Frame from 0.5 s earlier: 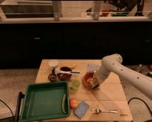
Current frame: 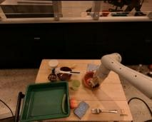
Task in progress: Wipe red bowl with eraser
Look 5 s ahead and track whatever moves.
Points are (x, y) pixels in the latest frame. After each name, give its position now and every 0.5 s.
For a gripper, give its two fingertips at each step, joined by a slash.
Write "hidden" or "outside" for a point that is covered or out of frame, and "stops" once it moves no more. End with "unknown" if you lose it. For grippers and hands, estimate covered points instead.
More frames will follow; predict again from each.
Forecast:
dark eraser: (95, 86) (92, 84) (88, 82) (88, 83) (92, 86) (95, 83) (92, 80) (87, 82) (91, 84) (96, 86) (95, 82)
robot's right gripper: (96, 79)/(95, 79) (94, 75)/(94, 74) (89, 74)/(88, 74) (89, 78)/(88, 78) (94, 80)/(93, 80) (95, 77)/(95, 76) (92, 73)/(92, 73) (88, 76)/(87, 76) (90, 80)/(89, 79) (95, 80)/(95, 79) (96, 76)/(95, 75)

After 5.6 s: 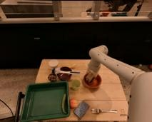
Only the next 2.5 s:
dark eraser: (90, 80) (92, 81) (93, 82) (95, 83) (94, 82) (94, 81)
robot's right gripper: (91, 75)/(90, 74) (90, 78)/(89, 78) (94, 80)/(93, 79) (95, 77)/(94, 77) (94, 76)/(93, 75) (94, 76)/(93, 75)

